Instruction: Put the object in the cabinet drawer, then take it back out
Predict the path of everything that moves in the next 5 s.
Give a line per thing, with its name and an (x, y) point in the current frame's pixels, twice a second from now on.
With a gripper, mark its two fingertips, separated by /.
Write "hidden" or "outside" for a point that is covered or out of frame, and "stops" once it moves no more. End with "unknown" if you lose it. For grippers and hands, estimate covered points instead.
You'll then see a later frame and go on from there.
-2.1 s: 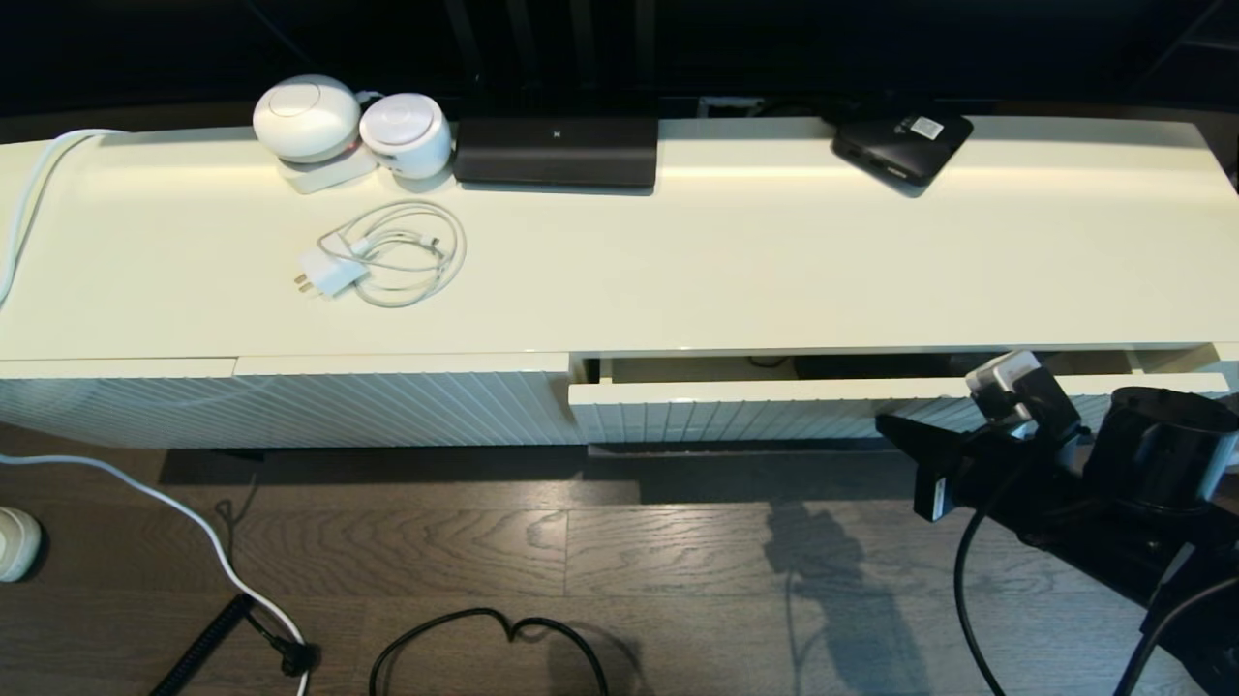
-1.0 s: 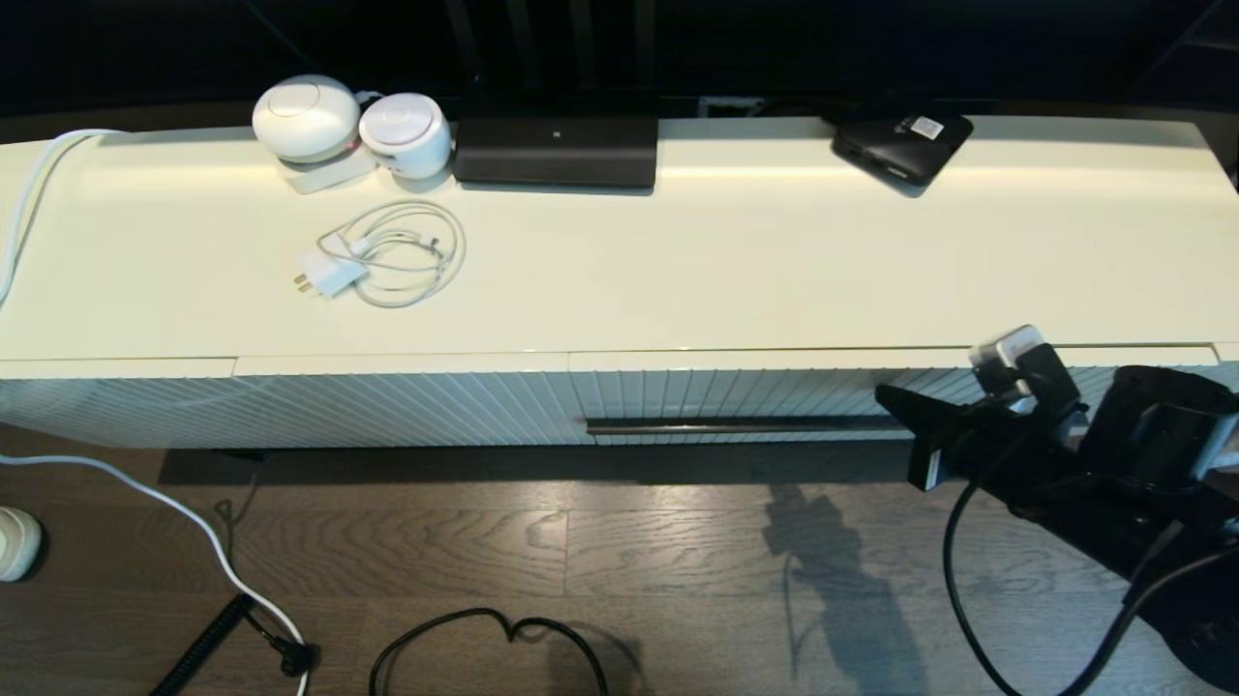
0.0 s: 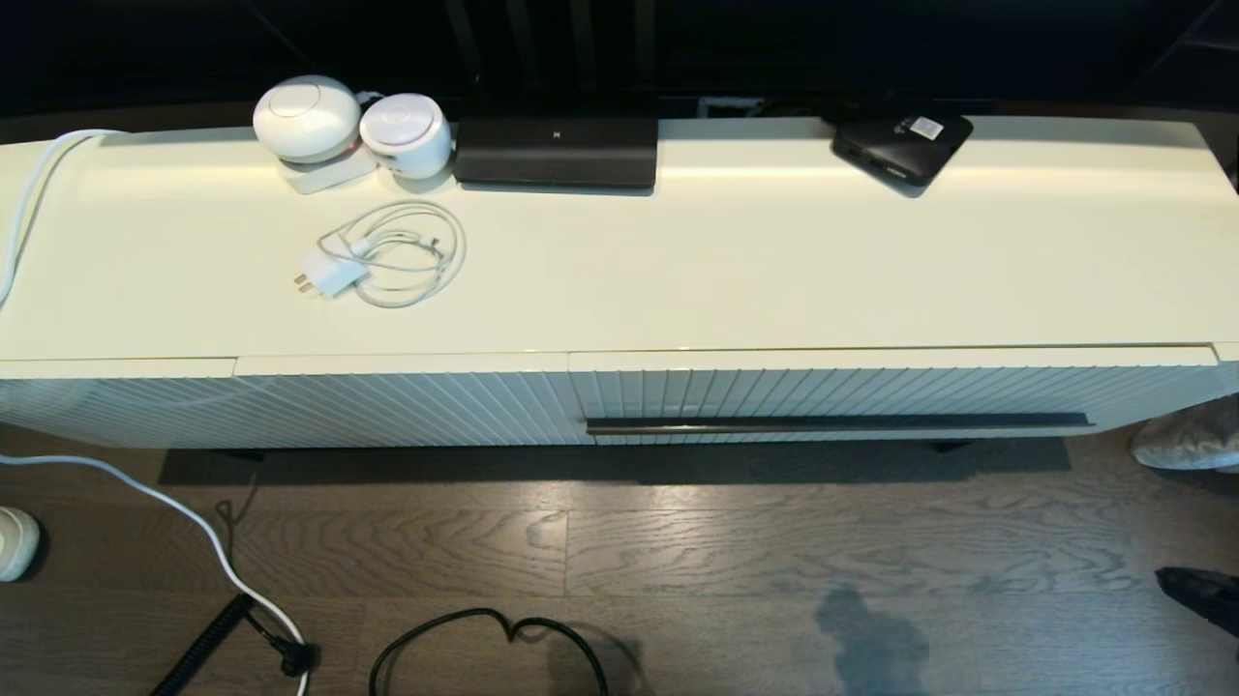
robot's right gripper: (1153, 573)/(1156, 571) (1201, 650)/(1203, 647) (1117, 660)/(1117, 656) (1055, 657)/(1056, 611) (989, 638)/(987, 539) (941, 621)/(935, 513) (920, 587)/(918, 484) (905, 565)/(905, 466) (886, 546)/(889, 452) (873, 528)/(876, 438) (867, 517)/(870, 429)

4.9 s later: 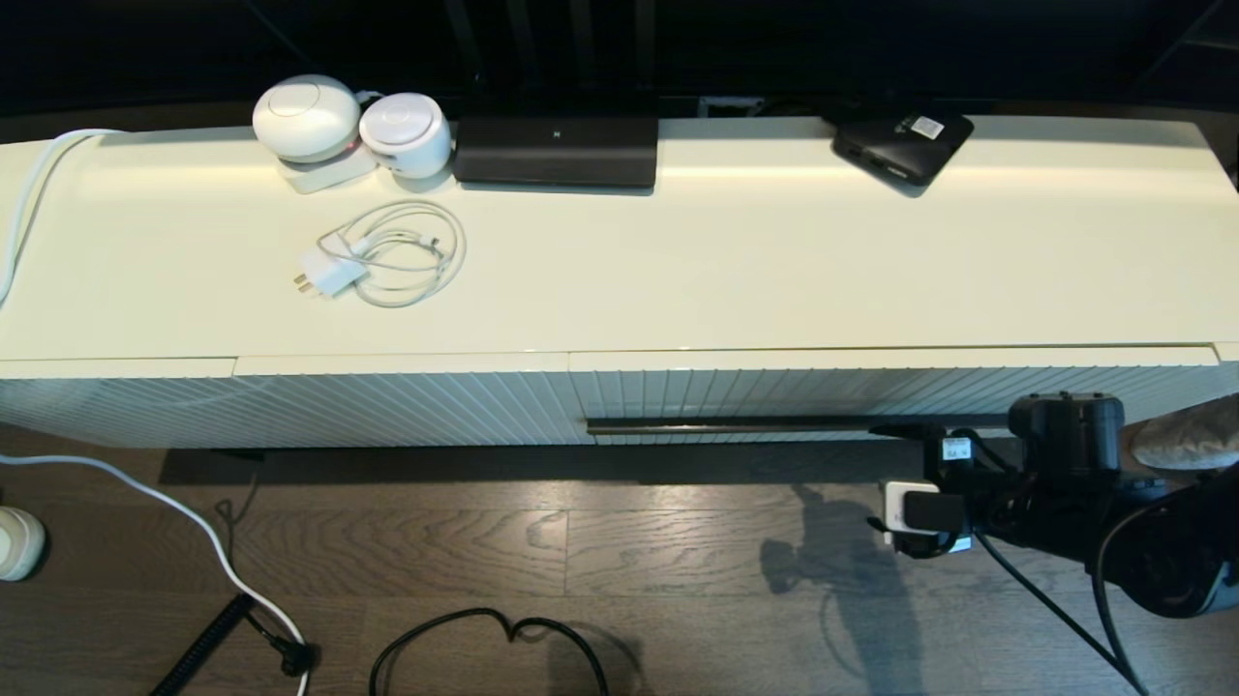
white cabinet drawer: (865, 333) (865, 333) (865, 333) (865, 333) (865, 333) (873, 367) (878, 393) (882, 410) stops
black folding umbrella: hidden hidden hidden hidden hidden (945, 358) (953, 386) (959, 408) stops
robot's right gripper: (868, 521)/(870, 433) (869, 506)/(870, 417) (870, 505)/(870, 420) (867, 511)/(866, 427) (870, 525)/(867, 438) (881, 572)/(872, 479) (893, 611)/(880, 514) (910, 642)/(894, 538) (933, 623)/(925, 526) (1010, 593)/(1010, 586) (1075, 506)/(1075, 502)

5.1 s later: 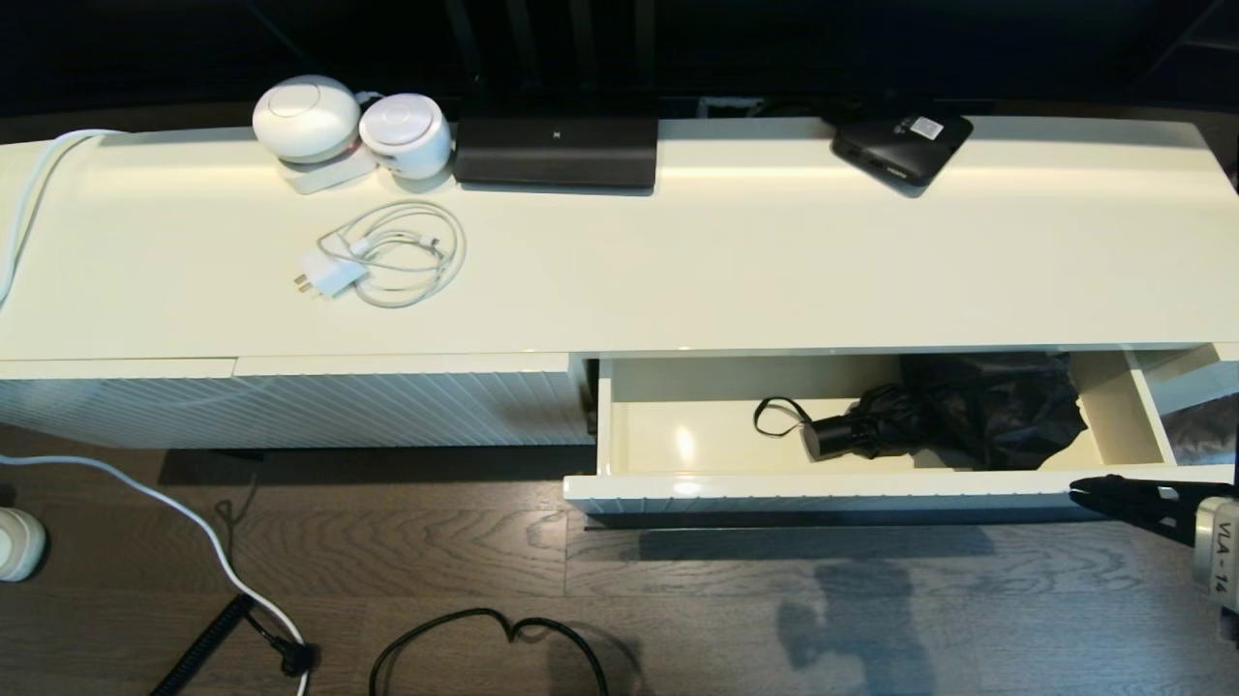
white cabinet drawer: (883, 414) (883, 414) (883, 414) (884, 420) (885, 426) (890, 462) (895, 496) stops
black folding umbrella: (960, 412) (960, 412) (960, 412) (962, 418) (964, 424) (974, 461) (983, 494) (984, 504) stops
robot's right gripper: (1068, 500)/(1068, 497) (986, 455)/(986, 452) (919, 429)/(919, 427) (922, 442)/(922, 439) (951, 492)/(950, 490) (969, 569)/(968, 566) (988, 634)/(987, 630) (995, 634)/(994, 631) (1044, 455)/(1045, 452) (1221, 328)/(1224, 326) (1222, 431)/(1226, 433)

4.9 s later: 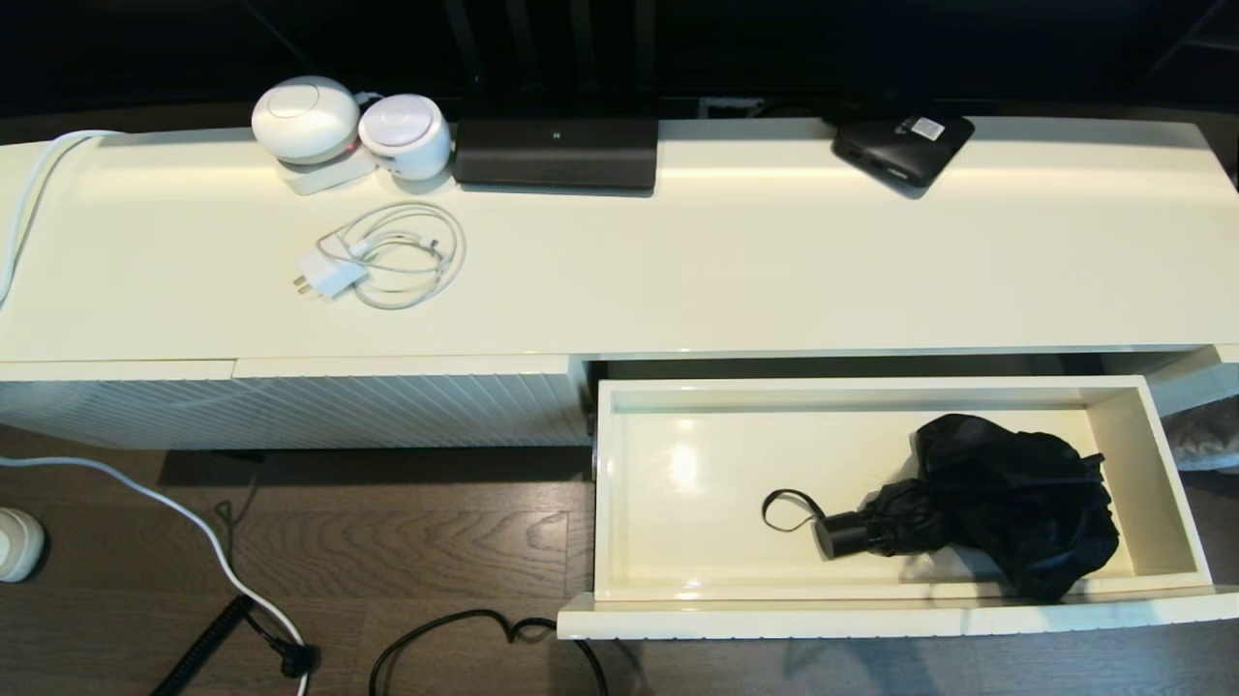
robot's right gripper: outside (1194, 476)/(1198, 479) (1095, 462)/(1120, 484) (1046, 477)/(1128, 554) (1024, 456)/(1107, 542) (1001, 456)/(1082, 545) (985, 459)/(1055, 547) (990, 466)/(1057, 553) (998, 485)/(1036, 535) (996, 500)/(1021, 533) (1014, 478)/(1039, 514)

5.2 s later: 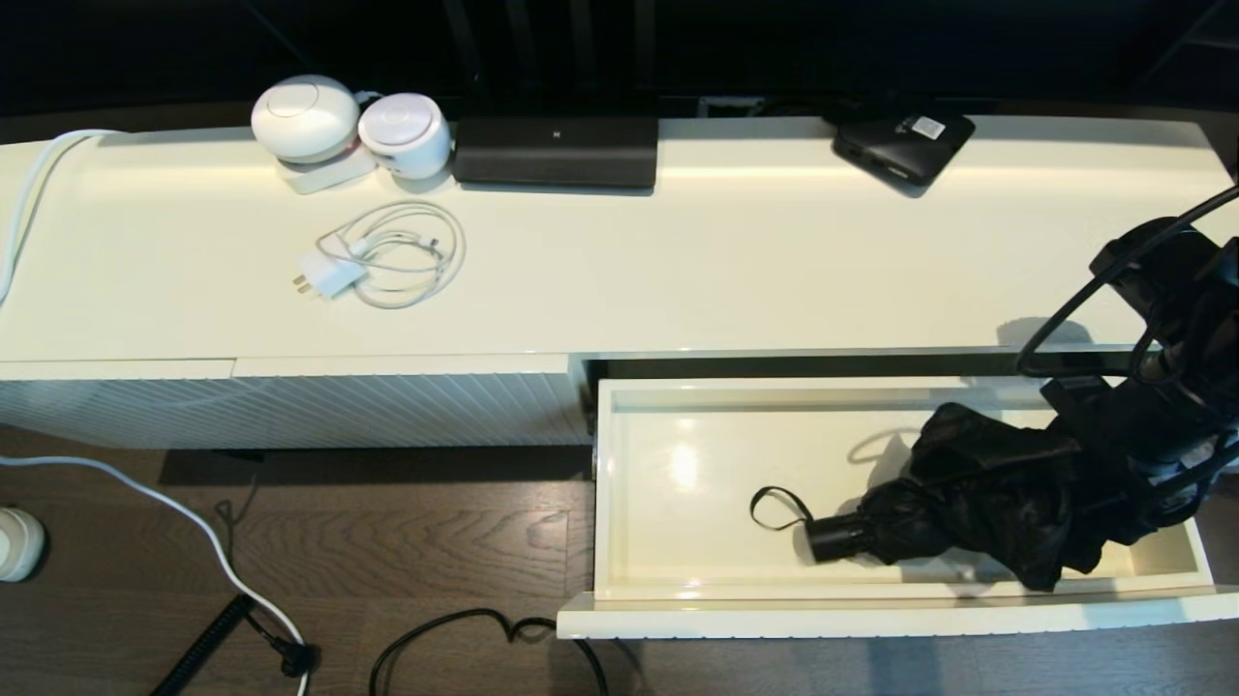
black folding umbrella: (976, 499) (979, 515) (1024, 493) (1071, 468) (1119, 443) (1109, 351) (1097, 269) (1075, 259) (1052, 249) (1038, 242) (1040, 242)
robot's right gripper: (1019, 479)/(1045, 515) (1025, 492)/(1058, 532) (1077, 504)/(1117, 549) (1161, 503)/(1210, 556) (1233, 404)/outside (1196, 315)/(1227, 365) (1184, 234)/(1202, 279) (1148, 190)/(1159, 232) (1120, 191)/(1141, 260) (1145, 158)/(1195, 262) (1218, 234)/outside

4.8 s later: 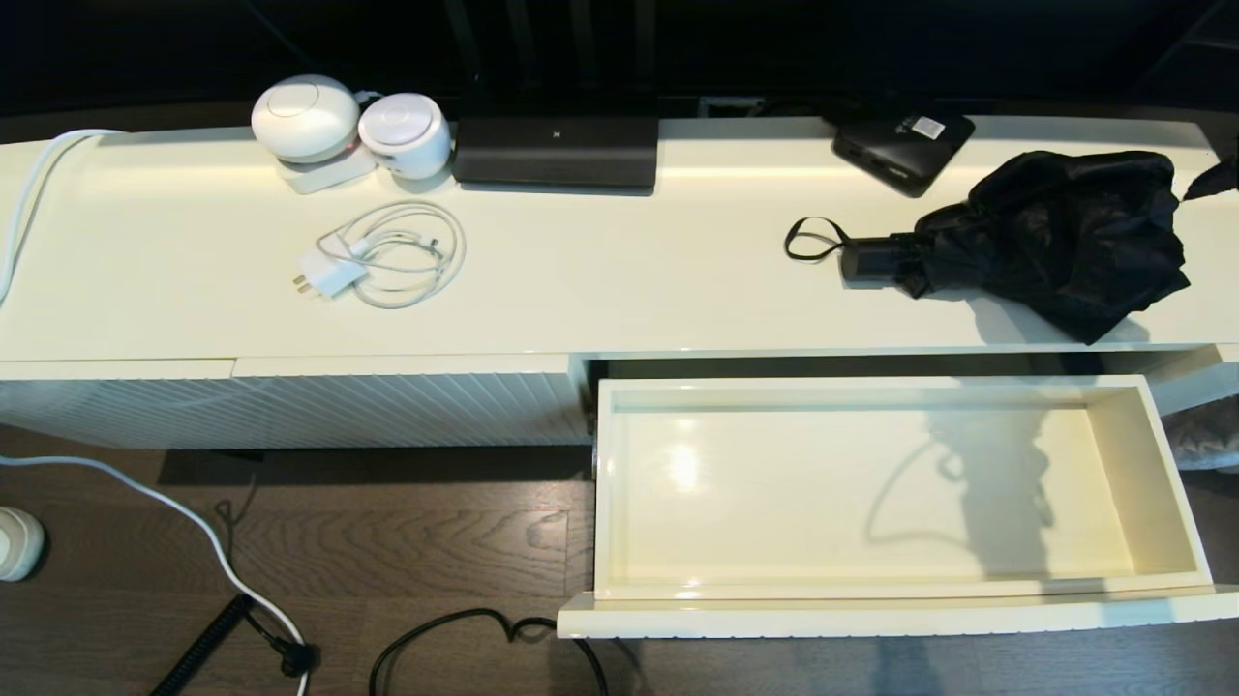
white cabinet drawer: (894, 505) (894, 505) (894, 505) (894, 505) (894, 505) (894, 505) (894, 505) (894, 505) (894, 505) (894, 503) (891, 474)
robot's right gripper: (1177, 206)/outside outside outside outside outside outside outside outside (1019, 686)/(1020, 685) (1002, 652)/(1004, 651) (987, 600)/(989, 599)

